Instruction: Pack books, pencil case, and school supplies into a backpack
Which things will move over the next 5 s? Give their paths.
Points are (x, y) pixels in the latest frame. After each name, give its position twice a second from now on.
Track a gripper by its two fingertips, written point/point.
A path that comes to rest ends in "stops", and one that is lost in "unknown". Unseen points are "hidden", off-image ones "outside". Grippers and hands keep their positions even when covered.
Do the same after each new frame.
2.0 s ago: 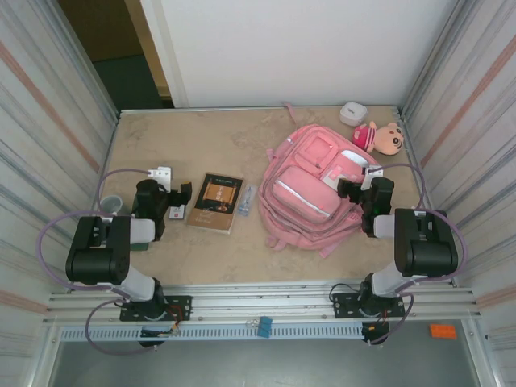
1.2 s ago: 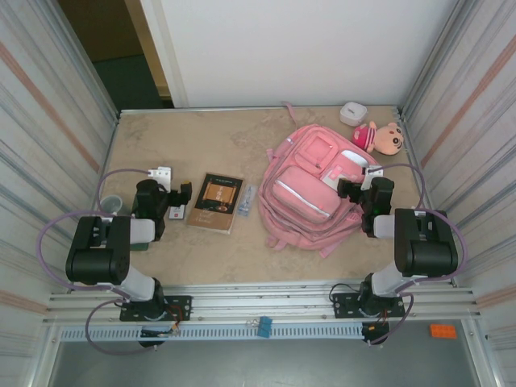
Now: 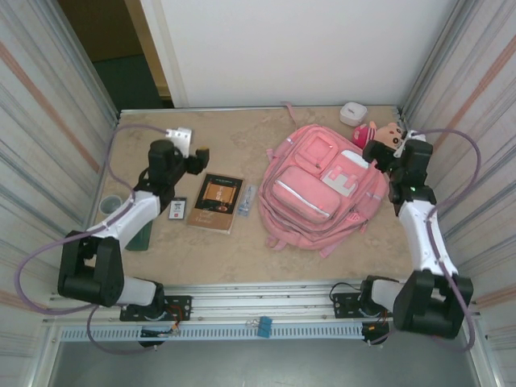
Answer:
pink backpack: (320, 187) (320, 187) (314, 191) (309, 194) (303, 198) (297, 198) (291, 198) (288, 198) (288, 198) stops
brown and black book: (215, 202) (215, 202) (214, 203) (212, 203) (210, 203) (205, 204) (200, 205) stops
small card holder: (177, 208) (177, 208) hidden hidden hidden hidden (167, 209) hidden hidden hidden (167, 209)
robot's left gripper: (187, 143)/(206, 148) (272, 168)/(283, 174) (283, 184)/(290, 189) (269, 202)/(277, 210) (274, 190)/(282, 196) (257, 199)/(266, 205) (273, 190)/(279, 204) (294, 219)/(293, 240) (299, 209)/(298, 233) (302, 212)/(300, 232) (291, 205)/(291, 206)
robot's right gripper: (374, 145)/(400, 157) (363, 204)/(379, 217) (343, 211)/(356, 220) (335, 206)/(350, 215) (340, 193)/(353, 203) (315, 196)/(328, 203) (330, 184)/(347, 191) (335, 201)/(352, 209) (337, 203)/(354, 211) (338, 205)/(355, 214) (336, 204)/(355, 207)

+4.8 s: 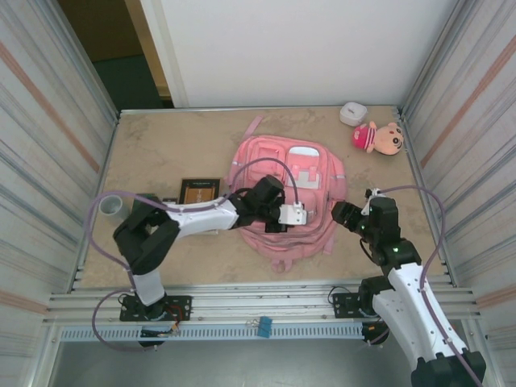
pink backpack: (287, 197) (279, 194) (274, 192) (274, 190) (273, 187) (272, 186) (270, 186) stops
robot's left gripper: (298, 219)/(298, 220) (275, 192)/(275, 192) (269, 187)/(269, 187) (268, 180)/(268, 181) (268, 176)/(268, 177) (275, 170)/(275, 170) (269, 174)/(269, 175) (265, 173)/(265, 174) stops
robot's right gripper: (338, 205)/(354, 212) (337, 196)/(355, 193) (332, 202)/(341, 196) (328, 206)/(337, 199) (328, 205)/(328, 205) (319, 212)/(319, 212) (334, 204)/(343, 196) (321, 215)/(329, 206) (309, 209)/(313, 201) (313, 205)/(318, 196) (315, 203)/(315, 203)

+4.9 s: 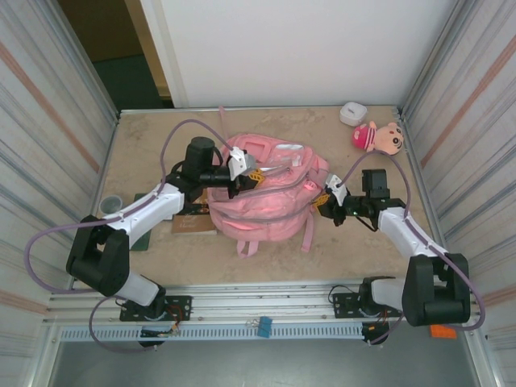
robot's left gripper: (265, 176)/(265, 177) (265, 176)/(265, 177) (266, 177)/(266, 178) (266, 179)/(266, 179) (267, 178)/(267, 178) (268, 177)/(268, 178) (270, 177)/(270, 177) (270, 177)/(270, 178) (271, 176)/(271, 176) (270, 170)/(271, 170) (278, 171)/(279, 172)
robot's right gripper: (314, 204)/(315, 203) (315, 208)/(319, 201) (311, 207)/(316, 199) (312, 206)/(312, 204) (309, 205)/(311, 201) (307, 208)/(308, 204) (306, 206)/(306, 206) (313, 205)/(317, 199) (310, 204)/(310, 203) (305, 207)/(305, 207) (286, 215)/(286, 214)

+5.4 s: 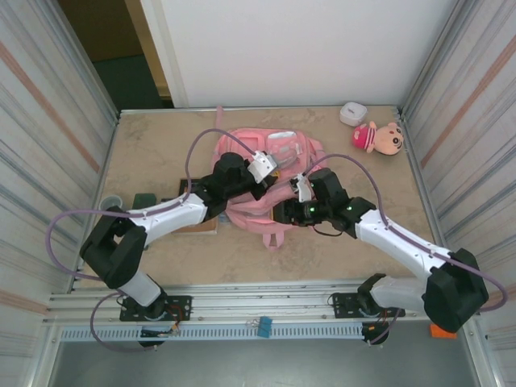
pink backpack: (271, 181) (271, 183) (270, 185) (269, 186) (266, 186) (266, 186) (266, 186) (278, 186) (282, 186) (285, 186) (288, 187)
robot's left gripper: (279, 170)/(279, 171) (279, 177)/(279, 178) (262, 164)/(269, 175) (240, 221)/(251, 227) (247, 227)/(258, 231) (254, 223)/(256, 223) (247, 217)/(247, 217) (244, 218)/(244, 218) (252, 215)/(252, 215) (256, 215)/(256, 215) (260, 219)/(263, 221)
robot's right gripper: (271, 214)/(279, 215) (288, 196)/(300, 208) (281, 191)/(282, 192) (274, 195)/(275, 196) (270, 195)/(271, 196) (269, 197)/(270, 198) (273, 197)/(274, 198) (279, 189)/(288, 194) (278, 196)/(280, 197) (280, 192)/(289, 199) (282, 200)/(283, 200)

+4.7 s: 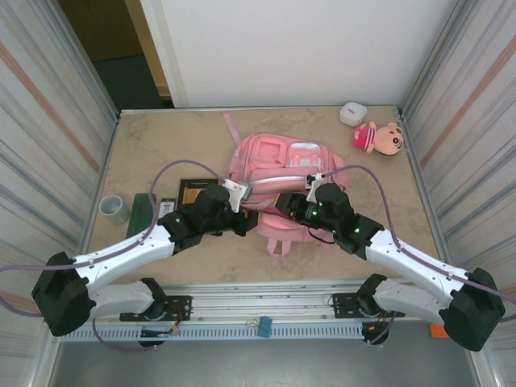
robot's right gripper: (276, 198)/(281, 202) (280, 200)/(280, 200) (274, 200)/(274, 200) (272, 199)/(272, 199) (271, 200)/(271, 200) (271, 206)/(271, 206) stops

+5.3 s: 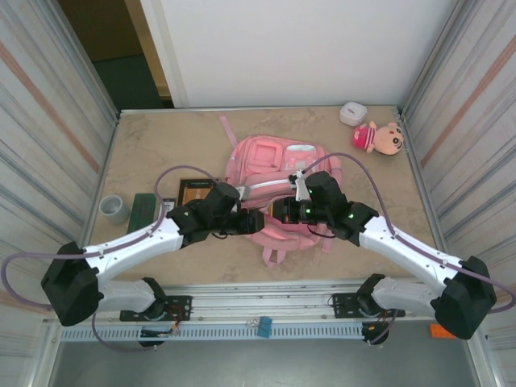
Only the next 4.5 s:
pink backpack: (283, 192) (283, 192) (284, 192) (285, 193) (287, 196) (288, 198) (291, 201) (293, 203) (296, 206) (295, 189)
robot's left gripper: (254, 222)/(265, 221) (258, 222)/(260, 221) (260, 218)/(260, 218) (259, 221)/(259, 221) (261, 227)/(265, 228) (254, 224)/(254, 224) (259, 222)/(259, 222) (249, 211)/(249, 211) (235, 192)/(244, 193) (211, 183)/(229, 184)
robot's right gripper: (270, 208)/(270, 208) (270, 207)/(270, 207) (277, 204)/(277, 204) (282, 208)/(282, 208) (279, 212)/(279, 212) (287, 203)/(288, 204) (275, 209)/(281, 212) (301, 195)/(301, 196) (302, 188)/(302, 188) (293, 173)/(296, 175)

